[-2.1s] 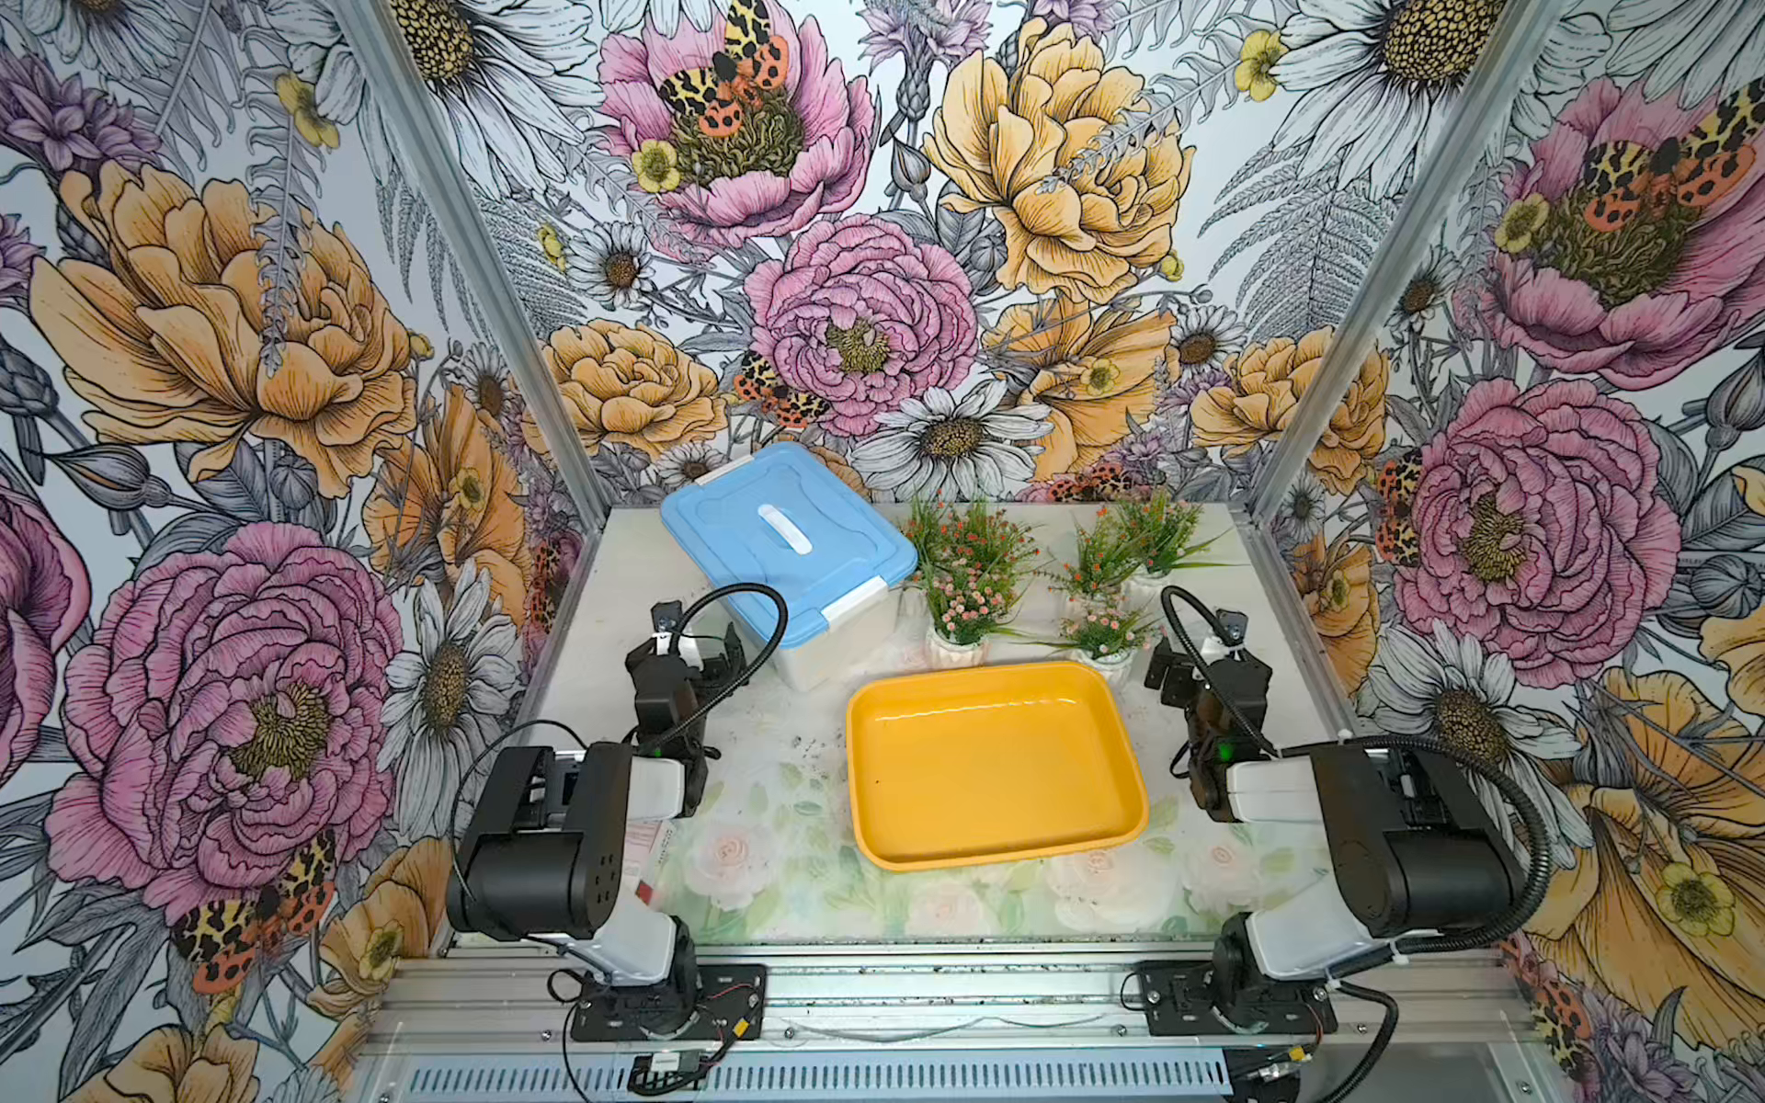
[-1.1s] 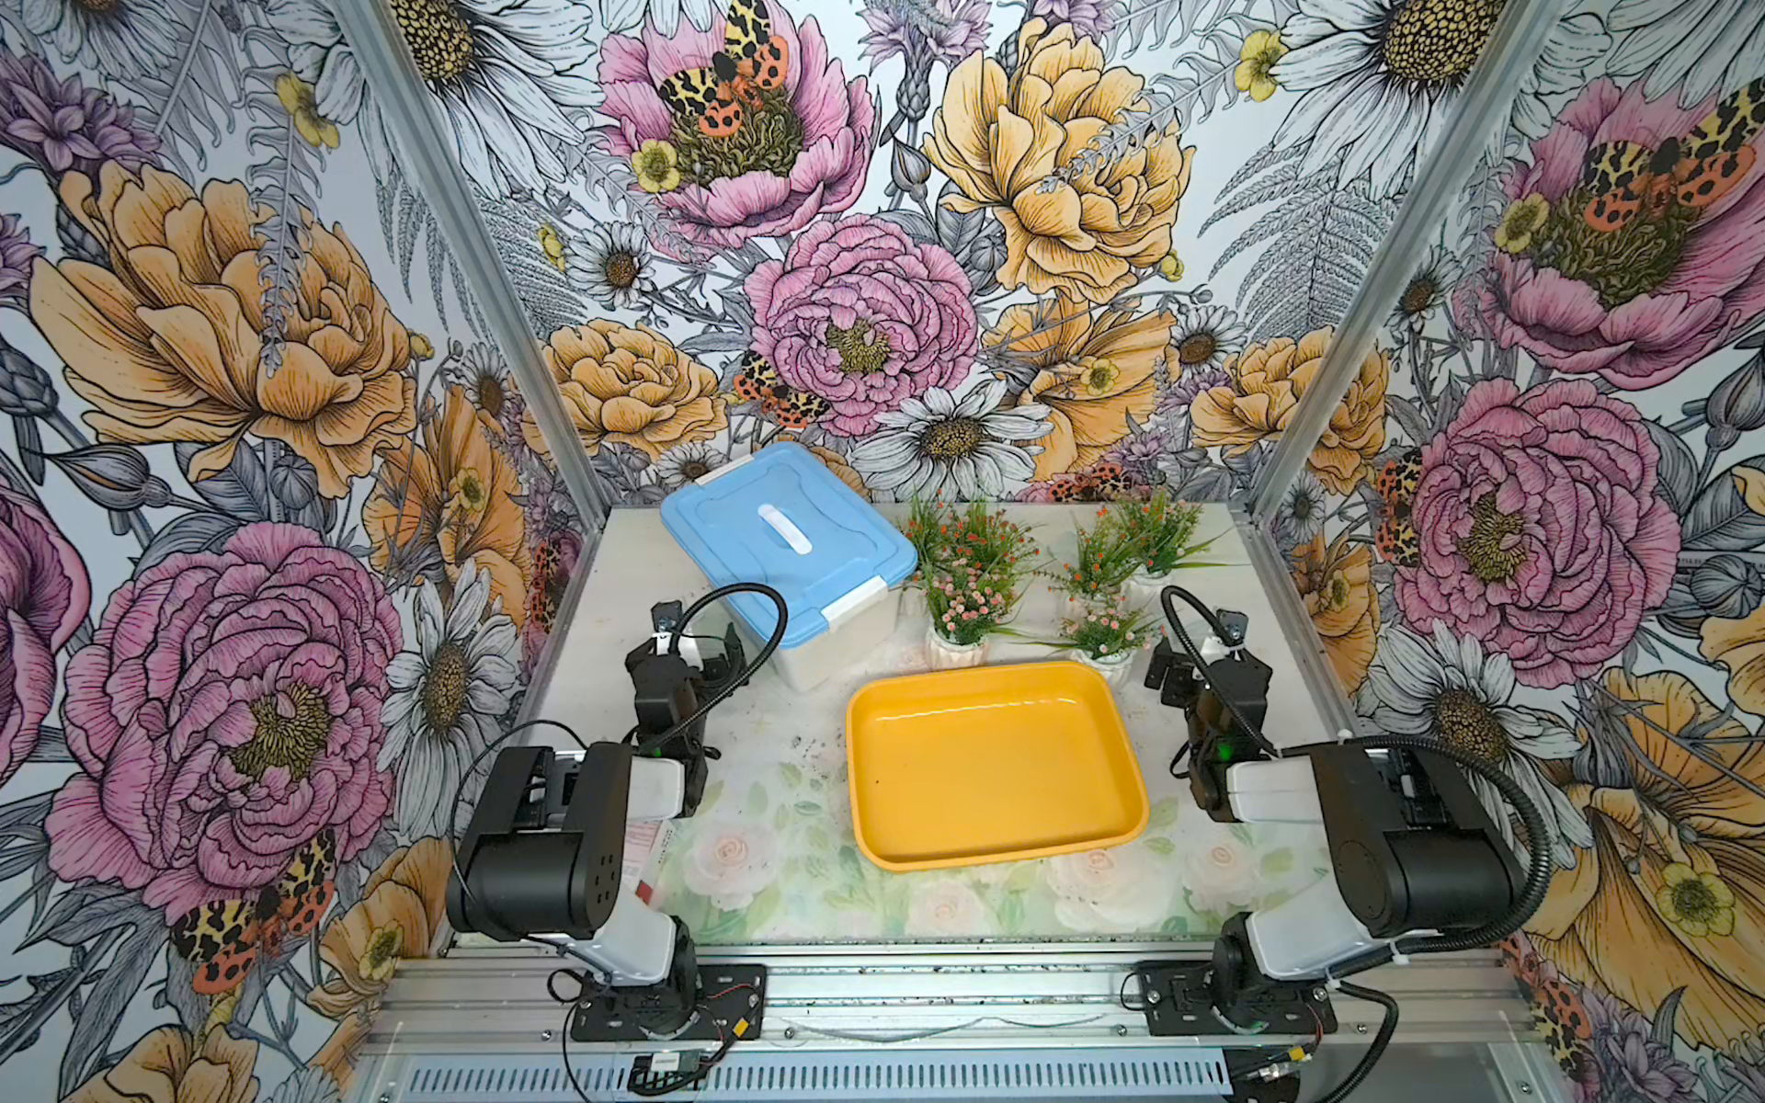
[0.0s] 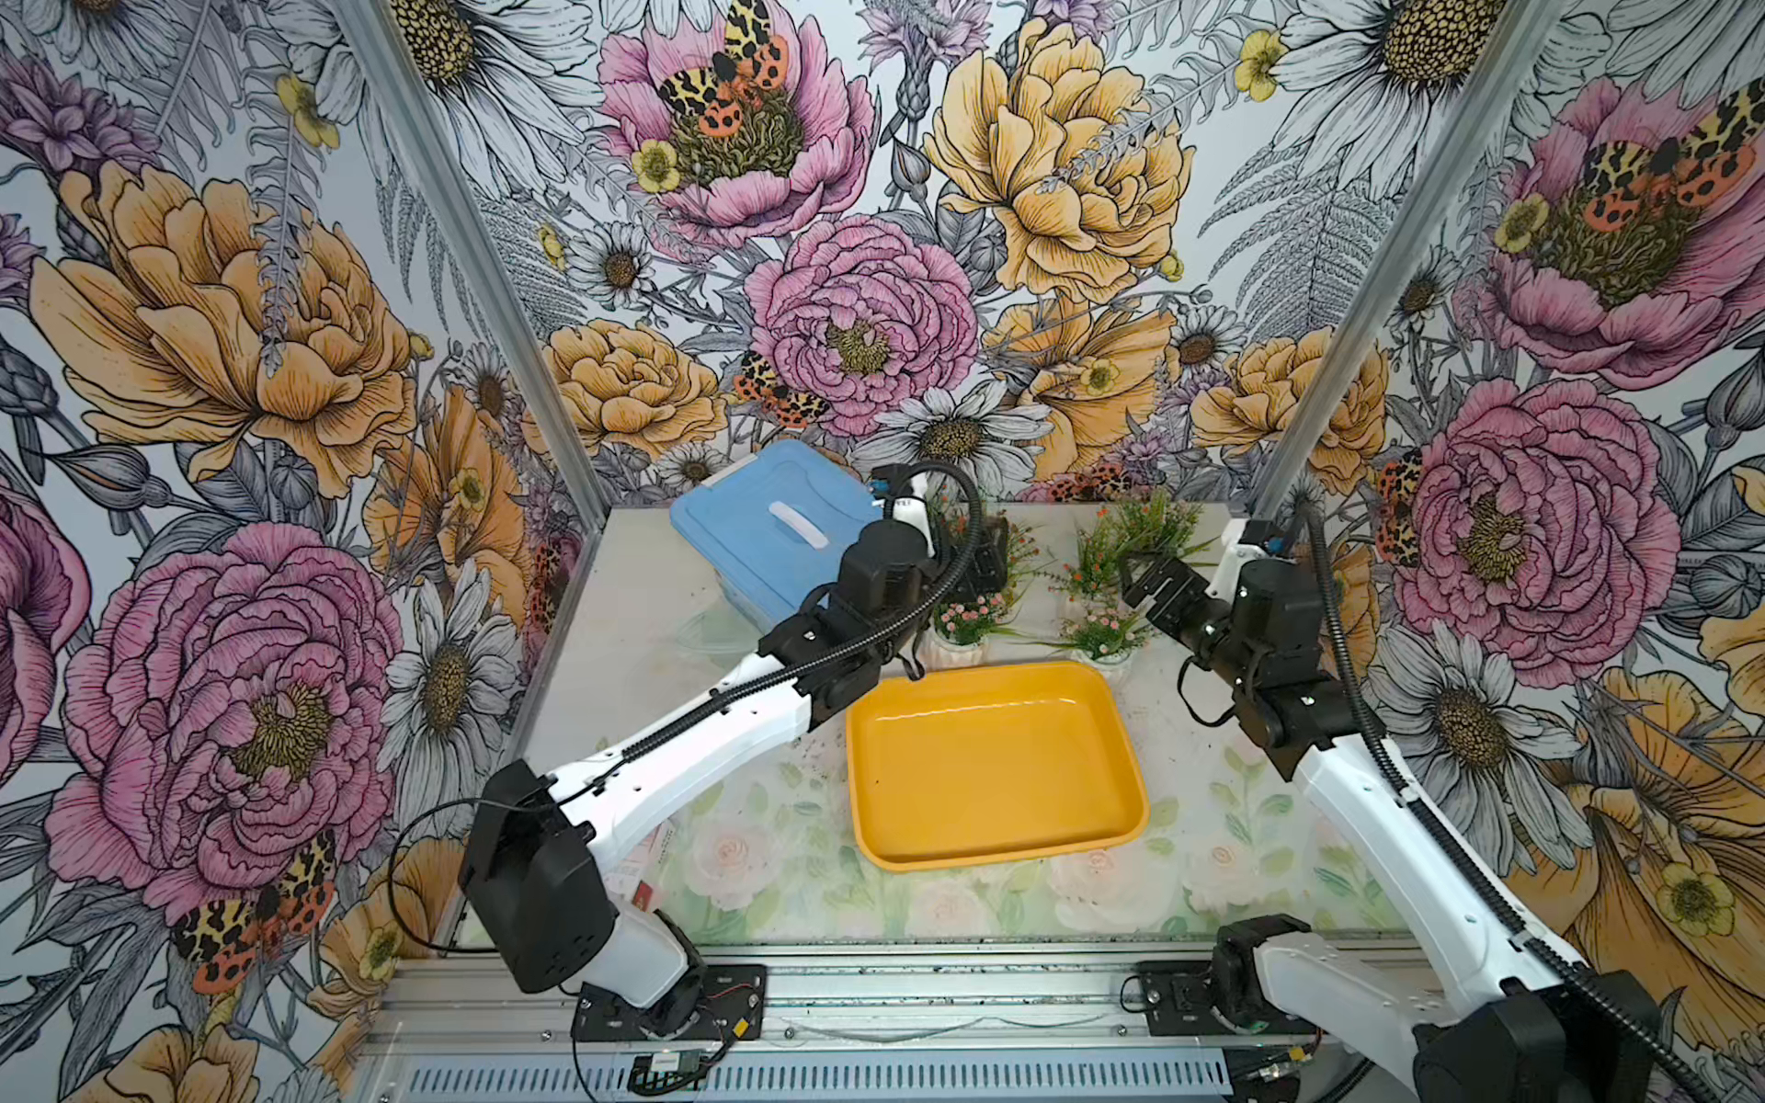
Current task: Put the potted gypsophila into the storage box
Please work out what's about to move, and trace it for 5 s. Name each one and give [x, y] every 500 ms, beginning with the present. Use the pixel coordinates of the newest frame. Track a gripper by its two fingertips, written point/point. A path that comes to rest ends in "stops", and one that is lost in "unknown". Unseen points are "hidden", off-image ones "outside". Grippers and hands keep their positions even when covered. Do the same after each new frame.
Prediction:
robot's left gripper: [928, 532]/[1001, 523] [995, 530]/[1063, 523] [998, 547]/[1071, 541] [949, 496]/[1024, 511] [946, 559]/[1016, 580] [920, 552]/[994, 570] [981, 575]/[1048, 608] [1029, 625]/[1085, 671] [1017, 622]/[1074, 667] [979, 575]/[1044, 611] [897, 547]/[966, 569]
robot's right gripper: [1127, 553]/[1176, 589] [1111, 517]/[1154, 553] [1204, 471]/[1283, 507] [1176, 660]/[1241, 698] [1152, 649]/[1197, 680] [1131, 656]/[1167, 681] [1123, 657]/[1146, 674] [1124, 655]/[1133, 661] [1128, 653]/[1132, 655] [1158, 625]/[1162, 628] [1116, 658]/[1120, 661]

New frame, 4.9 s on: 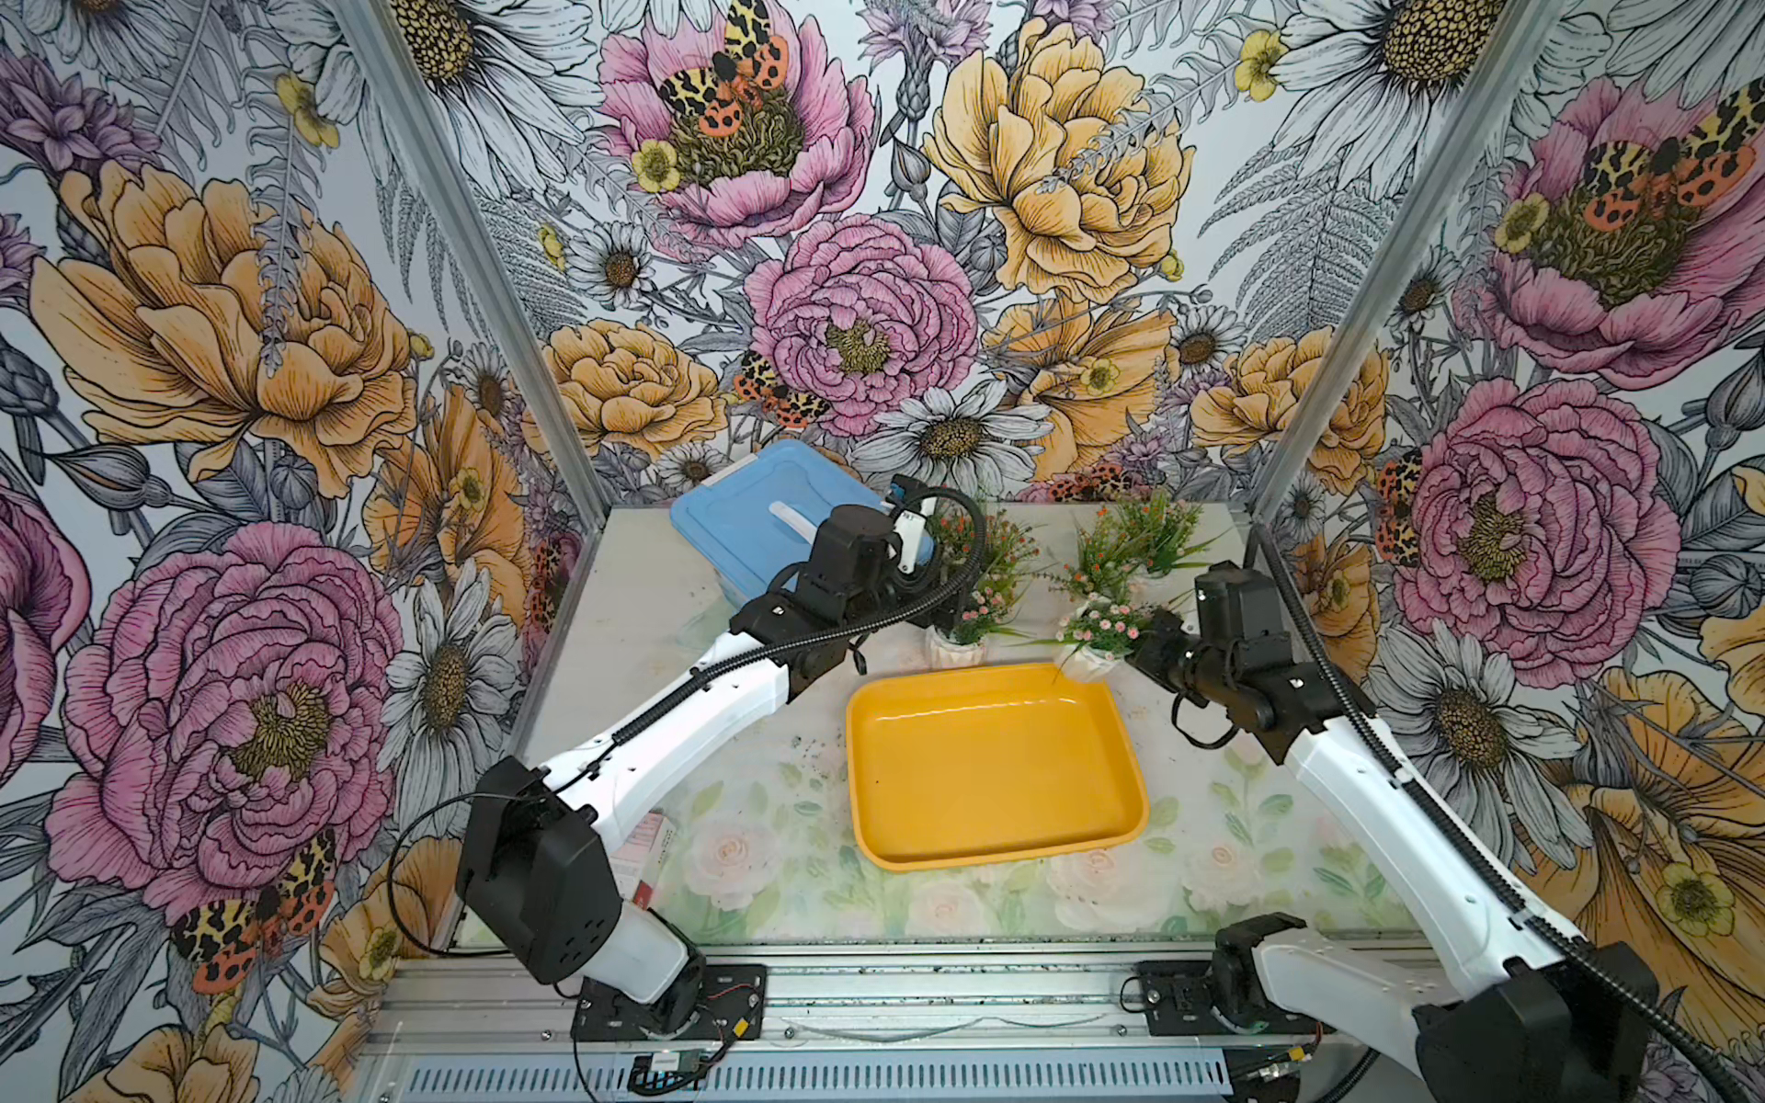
potted pale pink gypsophila: [1098, 637] [1059, 742] [1071, 769] [1080, 785] stops
robot's left gripper: [910, 551]/[978, 576] [891, 551]/[958, 573] [884, 555]/[952, 578] [882, 556]/[950, 580] [878, 552]/[947, 576] [896, 513]/[966, 534] [908, 495]/[978, 510] [924, 493]/[992, 508] [950, 493]/[1019, 507] [972, 490]/[1044, 505] [949, 523]/[1020, 542]
robot's right gripper: [1132, 640]/[1136, 643] [1097, 736]/[1101, 739] [1123, 782]/[1128, 784] [1124, 761]/[1146, 773] [1163, 693]/[1199, 719] [1133, 621]/[1160, 641] [1123, 594]/[1141, 610] [1112, 595]/[1125, 607] stops

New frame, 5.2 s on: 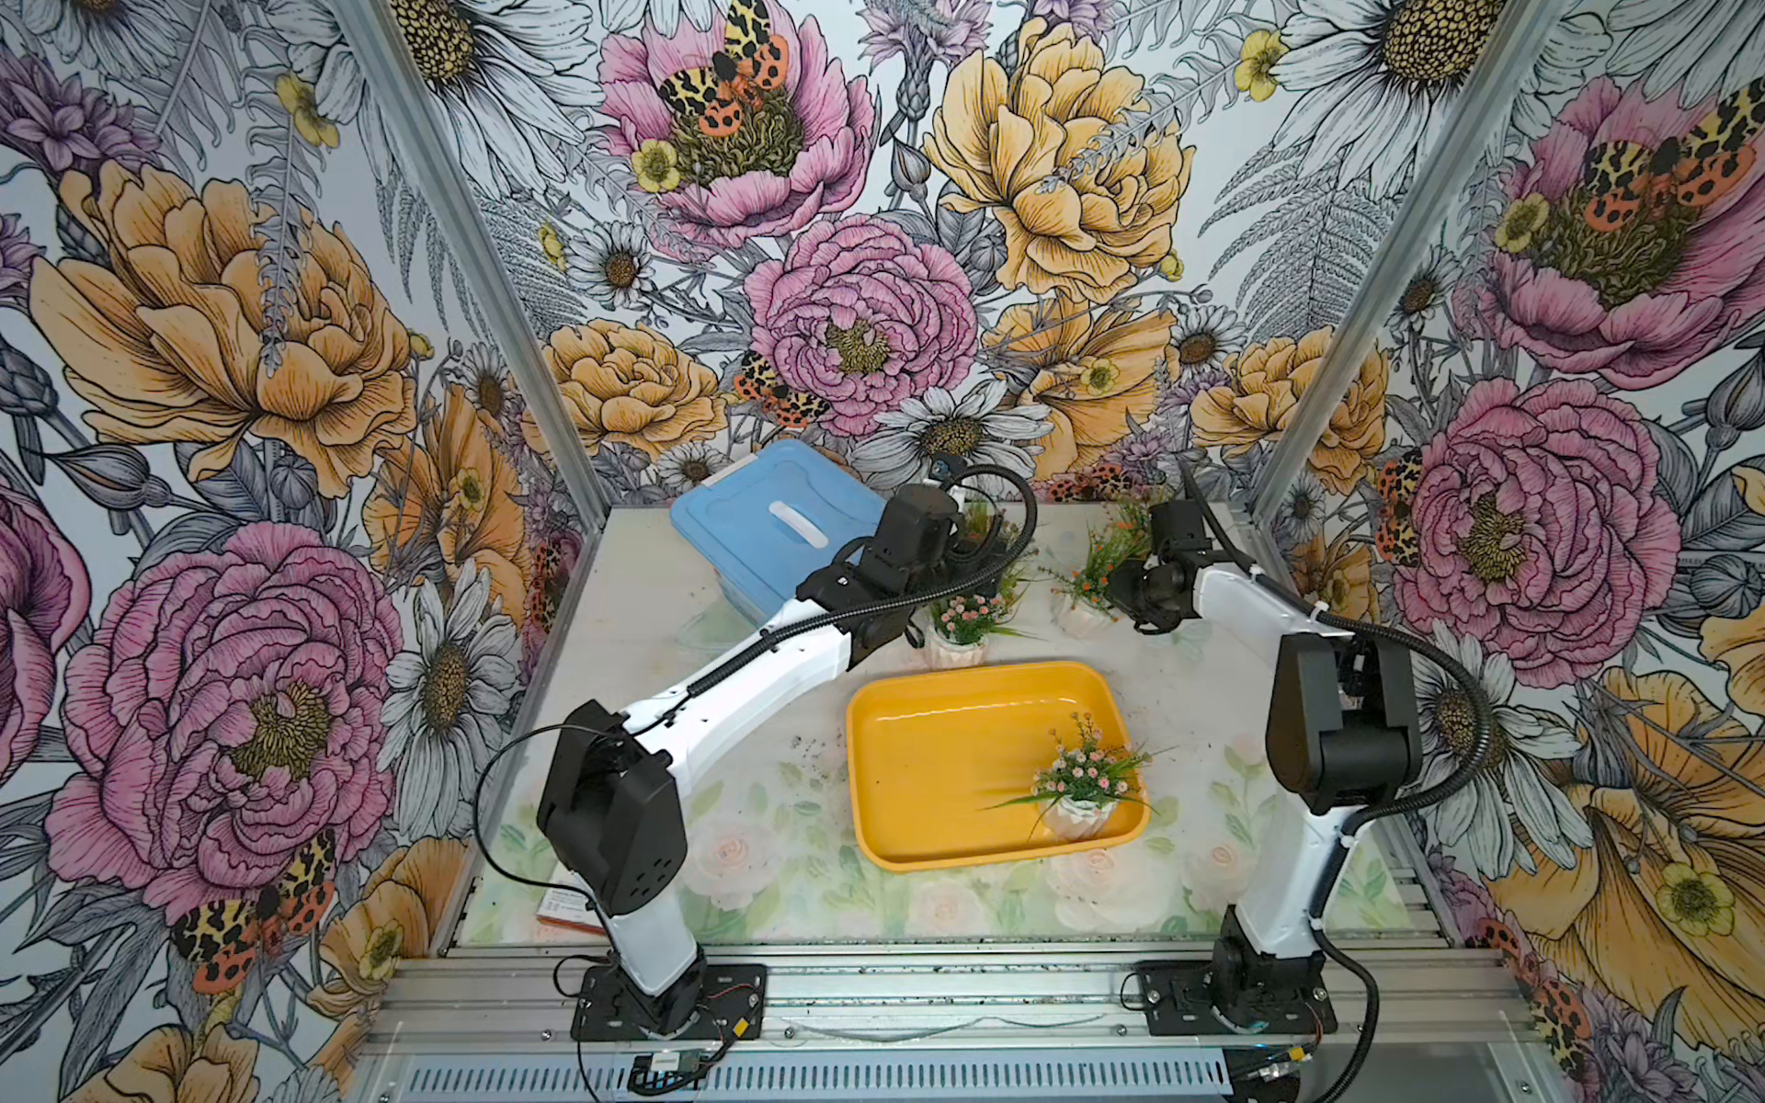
potted orange gypsophila: [1095, 585] [1061, 608] [1031, 636] [1016, 684] [1002, 733] [992, 774] stops
robot's left gripper: [929, 524]/[1002, 544] [902, 552]/[974, 572] [853, 592]/[928, 612] [833, 619]/[909, 637] [832, 627]/[909, 646] [836, 629]/[912, 647] [846, 627]/[921, 645] [863, 589]/[940, 606] [872, 536]/[950, 549] [880, 517]/[955, 527] [875, 512]/[950, 521]
robot's right gripper: [1117, 599]/[1121, 601] [1122, 580]/[1126, 583] [1049, 653]/[1053, 654] [1032, 741]/[1038, 742] [1024, 769]/[1029, 769] [1023, 776]/[1029, 776] [1022, 759]/[1048, 760] [1050, 646]/[1088, 654] [1020, 643]/[1048, 648] [995, 622]/[1015, 627] [987, 623]/[1005, 627]

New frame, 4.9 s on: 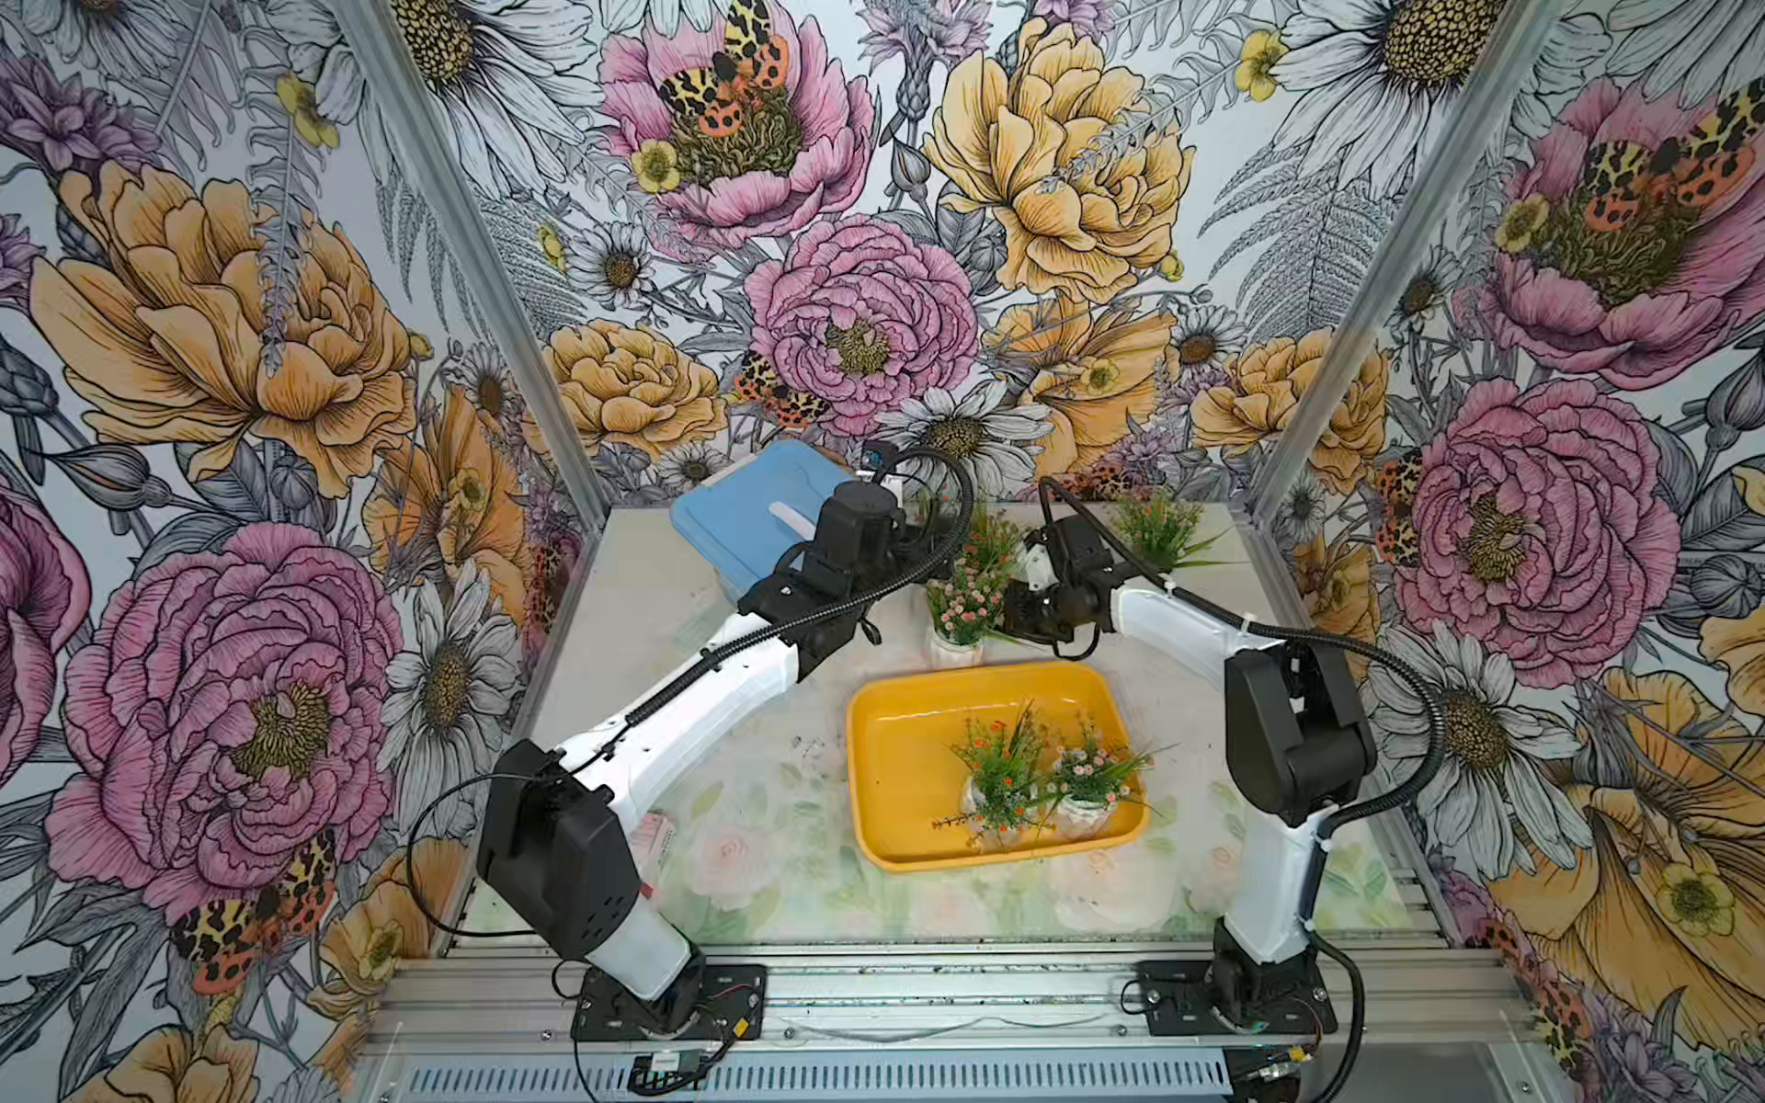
potted pink gypsophila: [960, 618] [960, 618] [960, 618] [965, 618] [970, 620] [919, 703] [898, 760] stops
robot's left gripper: [875, 512]/[950, 520] [872, 519]/[947, 528] [861, 528]/[937, 536] [856, 546]/[933, 553] [823, 583]/[902, 593] [759, 654]/[840, 660] [734, 695]/[813, 694] [731, 695]/[810, 694] [735, 688]/[815, 689] [777, 613]/[858, 615] [837, 560]/[915, 561]
robot's right gripper: [989, 623]/[1006, 627] [976, 630]/[993, 633] [979, 628]/[988, 630] [989, 625]/[992, 626] [1011, 596]/[1015, 597] [947, 702]/[951, 701] [931, 758]/[935, 757] [932, 774]/[941, 772] [930, 738]/[968, 734] [993, 615]/[1049, 626] [1039, 583]/[1091, 607]

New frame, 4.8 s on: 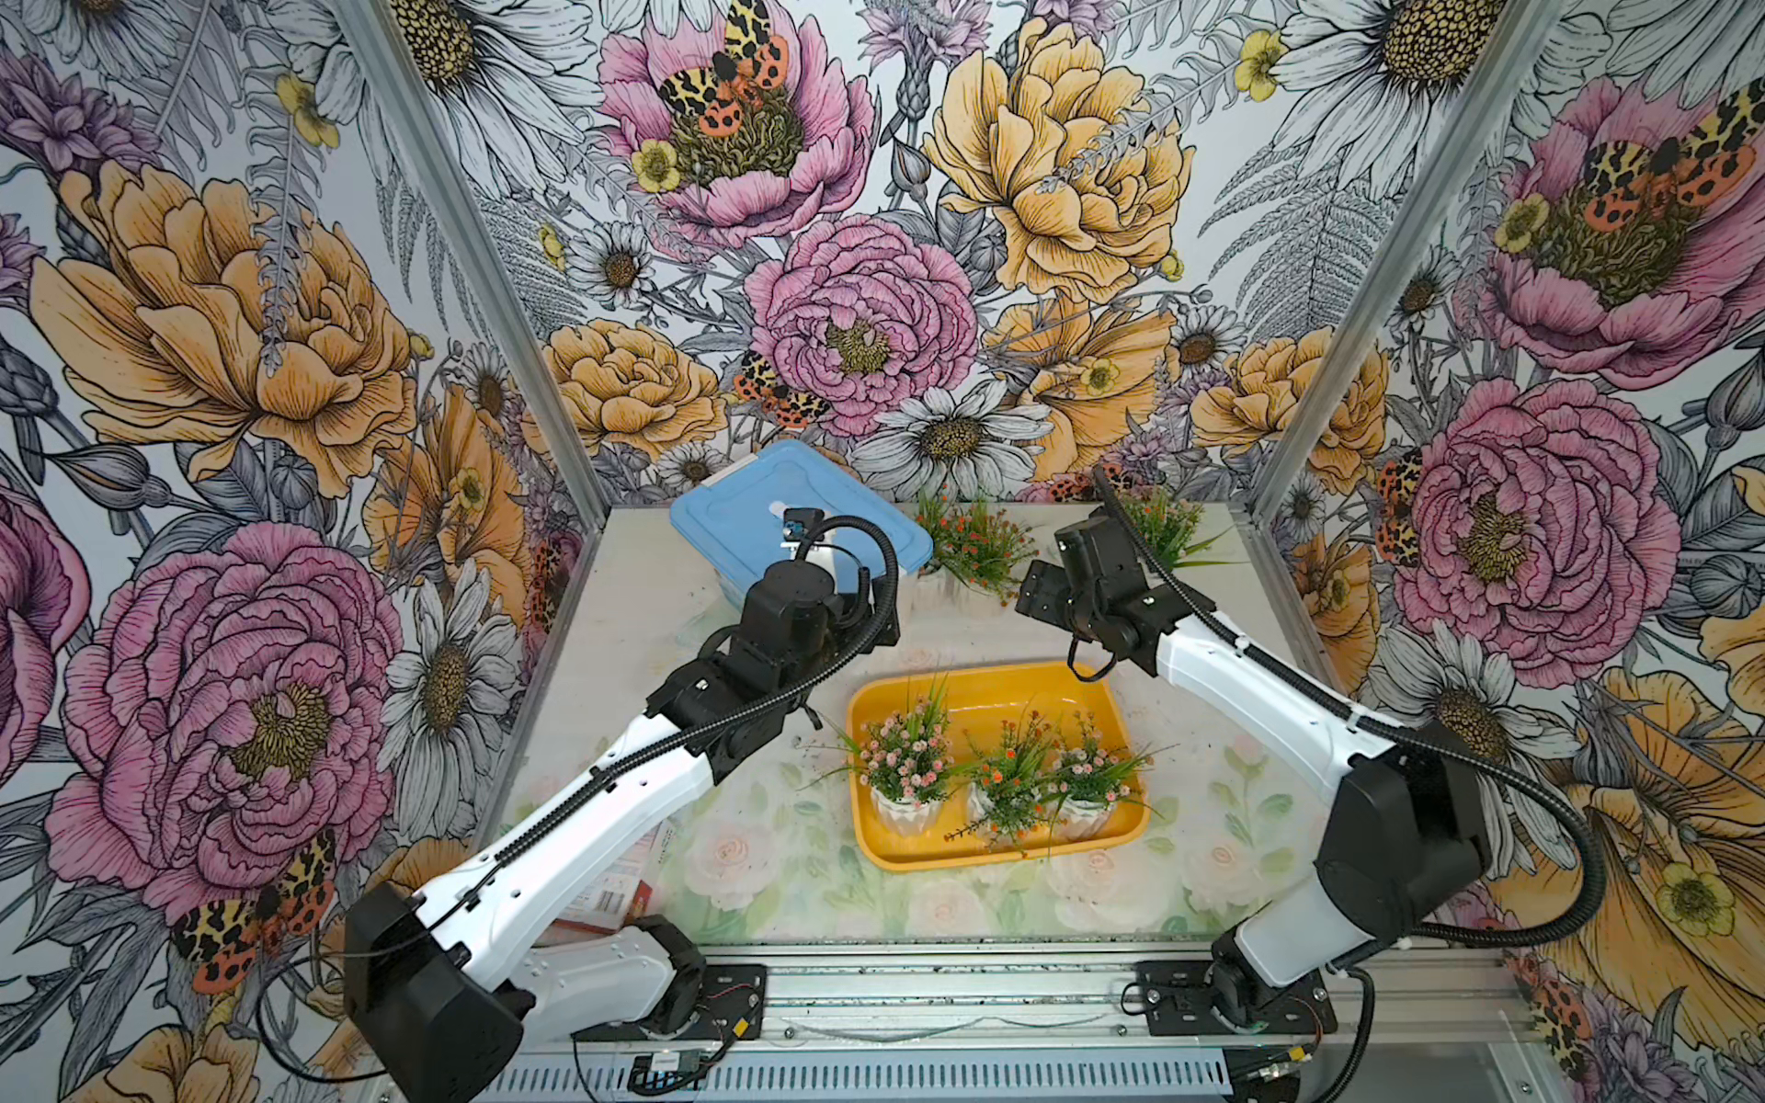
potted red gypsophila: [982, 560] [982, 560] [982, 560] [982, 560] [982, 560] [982, 560] [982, 560] [1001, 551] [995, 591] [950, 637] [905, 667]
robot's left gripper: [814, 577]/[894, 579] [867, 540]/[942, 540] [887, 515]/[960, 512] [886, 518]/[959, 516] [877, 524]/[951, 522] [872, 530]/[947, 530] [885, 542]/[961, 551] [868, 549]/[946, 558] [839, 575]/[918, 584] [786, 604]/[866, 605] [758, 632]/[836, 628]
robot's right gripper: [1027, 584]/[1080, 603] [1037, 588]/[1082, 611] [1012, 568]/[1060, 592] [1013, 570]/[1050, 588] [995, 564]/[1032, 579] [999, 573]/[1016, 579] [1007, 573]/[1012, 575] [1032, 572]/[1035, 573] [1022, 605]/[1026, 606] [982, 666]/[987, 666] [946, 673]/[951, 673]

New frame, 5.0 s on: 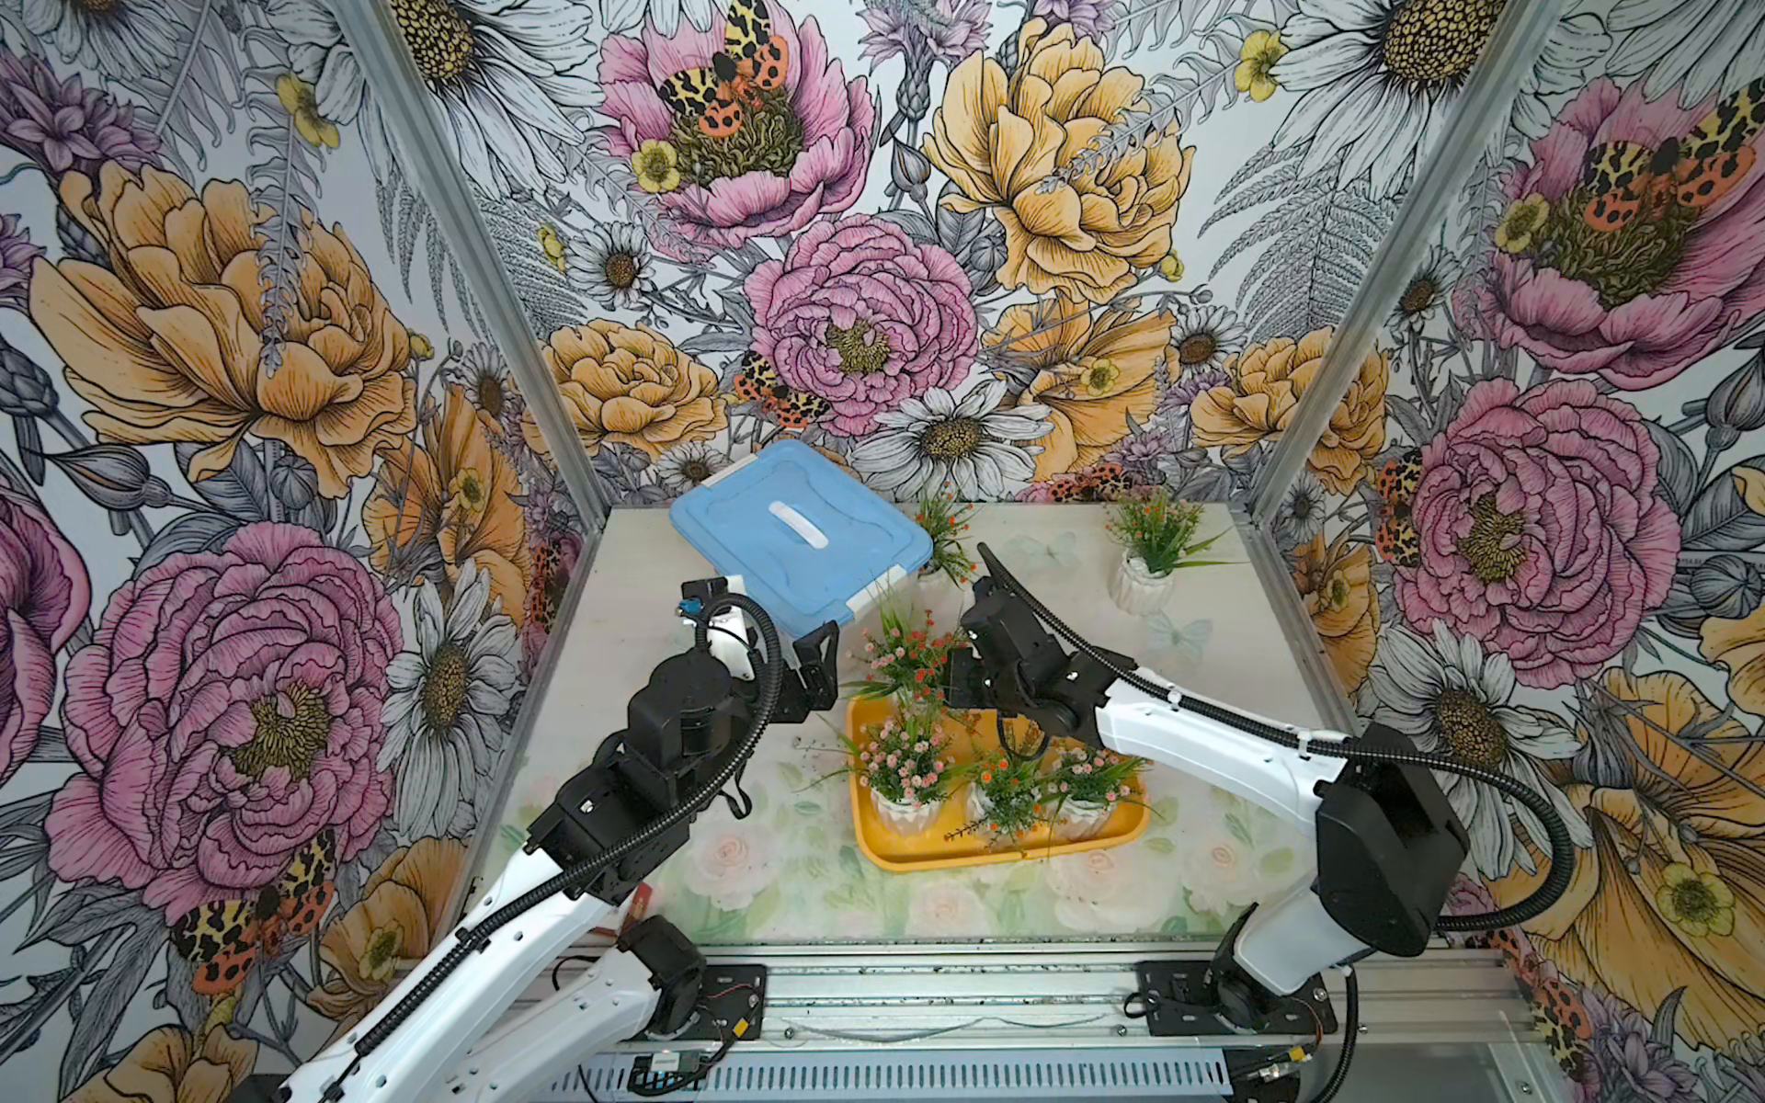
potted red gypsophila: [905, 667] [929, 698] [907, 706] stops
robot's left gripper: [758, 632]/[836, 628] [763, 642]/[840, 637] [765, 646]/[842, 642] [749, 652]/[825, 645] [760, 638]/[839, 631] [805, 535]/[881, 527] [829, 492]/[901, 484] [837, 482]/[907, 474] [827, 486]/[897, 477] stops
robot's right gripper: [946, 673]/[951, 673] [973, 706]/[977, 706] [948, 709]/[951, 709] [929, 709]/[933, 710] [925, 670]/[959, 676] [981, 547]/[1024, 565] [992, 554]/[1025, 574] [963, 545]/[993, 564] [936, 555]/[965, 570] stops

